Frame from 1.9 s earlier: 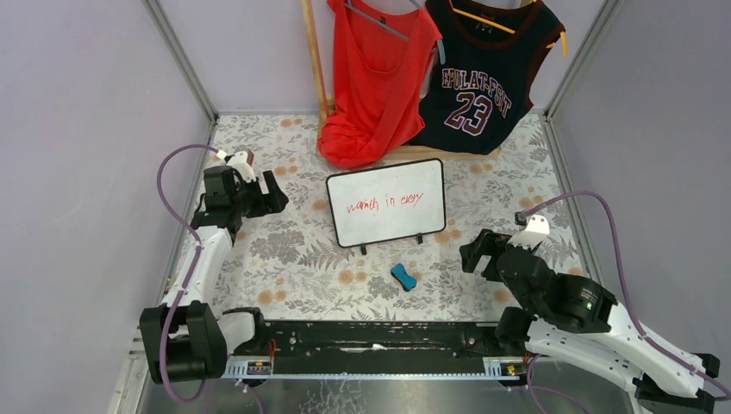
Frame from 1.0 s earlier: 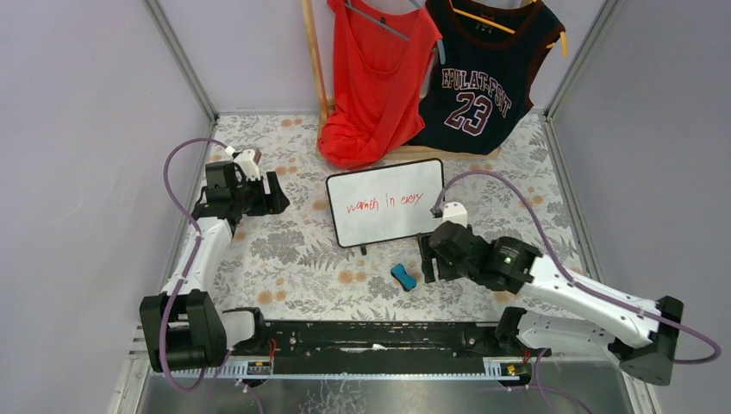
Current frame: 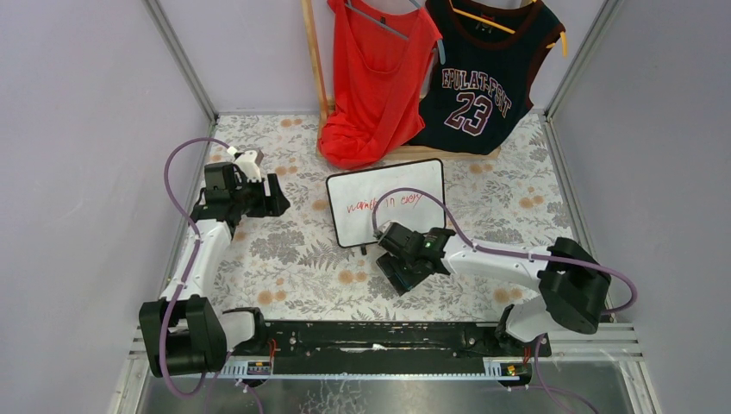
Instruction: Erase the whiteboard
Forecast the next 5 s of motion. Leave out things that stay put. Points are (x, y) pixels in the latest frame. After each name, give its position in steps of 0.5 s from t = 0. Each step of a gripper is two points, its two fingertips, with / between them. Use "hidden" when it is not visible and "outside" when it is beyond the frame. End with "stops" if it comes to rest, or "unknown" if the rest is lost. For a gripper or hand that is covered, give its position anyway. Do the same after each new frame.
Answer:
robot's left gripper: (270, 202)/(290, 204) (270, 204)/(290, 206) (270, 204)/(290, 206) (270, 205)/(290, 207) (270, 206)/(290, 208) (272, 206)/(293, 209) (298, 202)/(309, 210) (308, 183)/(316, 190) (326, 181)/(331, 185) (334, 181)/(338, 184) (340, 182)/(342, 184)
robot's right gripper: (398, 290)/(417, 277) (396, 283)/(411, 272) (395, 283)/(407, 275) (398, 281)/(404, 277) (398, 281)/(404, 277) (406, 260)/(411, 257) (426, 235)/(432, 234) (431, 235)/(438, 234) (451, 224)/(457, 224) stops

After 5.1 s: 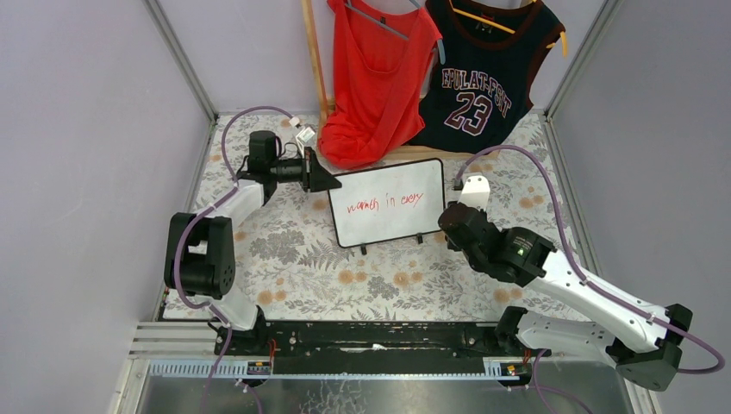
robot's right gripper: (450, 226)/(457, 226) (447, 226)/(453, 226) (451, 213)/(457, 213) (429, 198)/(434, 198) (427, 188)/(432, 188) (414, 188)/(418, 187) (383, 193)/(387, 192) (408, 191)/(412, 190) (421, 193)/(425, 193) (387, 201)/(391, 200) (425, 195)/(430, 194)

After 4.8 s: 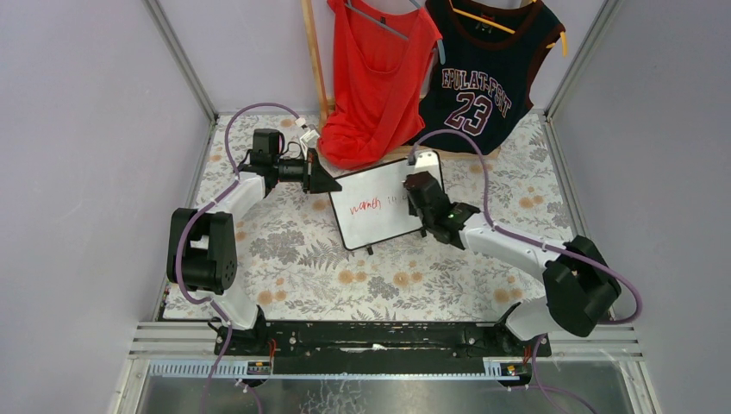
robot's right gripper: (413, 195)/(418, 195) (417, 200)/(421, 199) (391, 208)/(396, 206) (421, 202)/(425, 202) (430, 193)/(434, 193) (424, 188)/(428, 188) (385, 199)/(389, 197) (374, 202)/(378, 200) (406, 194)/(410, 193) (376, 207)/(380, 206) (377, 203)/(381, 202)

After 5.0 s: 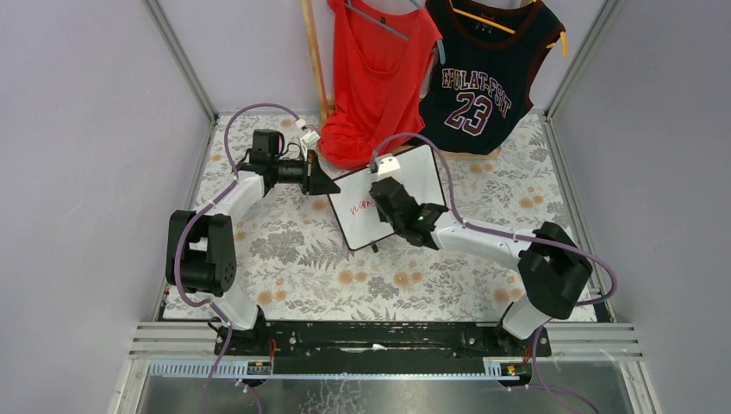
robot's right gripper: (383, 201)/(386, 200) (397, 199)/(401, 198) (362, 216)/(365, 215) (354, 216)/(357, 215) (386, 197)/(390, 196) (392, 193)/(396, 192) (352, 210)/(356, 208) (364, 207)/(368, 205) (401, 197)/(405, 196) (376, 218)/(379, 217) (400, 205)/(403, 204)

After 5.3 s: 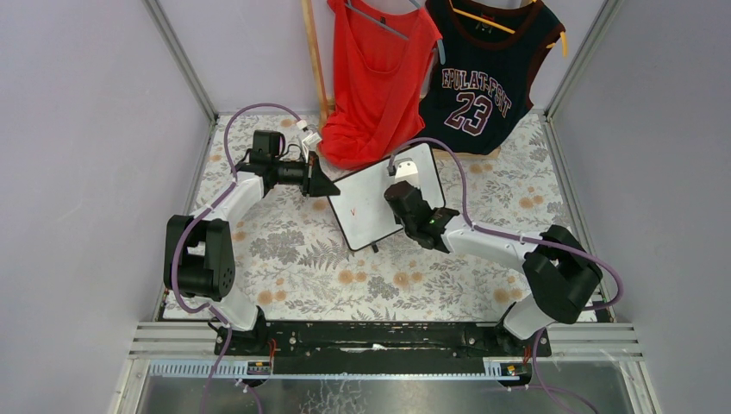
robot's right gripper: (401, 204)/(404, 204) (350, 216)/(353, 214) (374, 214)/(376, 213) (371, 216)/(372, 216) (344, 218)/(345, 218) (348, 216)/(349, 216) (364, 227)/(364, 227) (360, 213)/(360, 213) (354, 216)/(354, 216) (354, 217)/(354, 217) (424, 200)/(424, 200)

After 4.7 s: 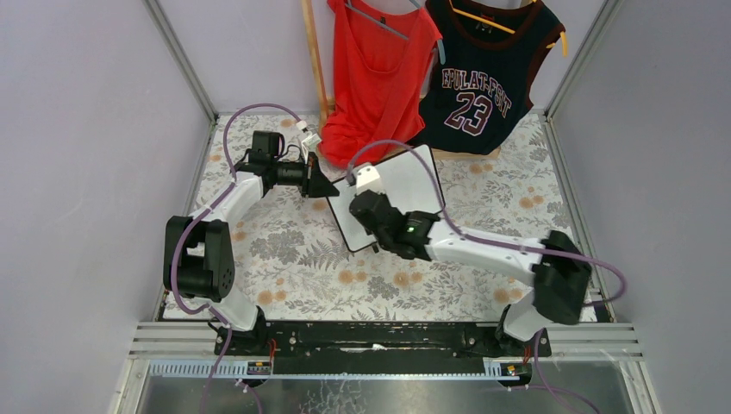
robot's left gripper: (340, 192)/(340, 192) (340, 192)/(340, 192) (340, 192)/(340, 192) (340, 192)/(340, 192) (340, 192)/(340, 192) (340, 192)/(340, 192) (339, 192)/(340, 193) (339, 192)/(340, 193) (337, 195)/(341, 200) (328, 188)/(336, 195) (270, 161)/(295, 167)
robot's right gripper: (370, 210)/(370, 210) (452, 221)/(452, 221) (476, 252)/(476, 252) (461, 254)/(461, 254) (452, 253)/(460, 253) (448, 250)/(459, 251) (452, 250)/(464, 251) (455, 249)/(467, 250) (455, 249)/(467, 250) (456, 247)/(468, 248) (460, 242)/(472, 244)

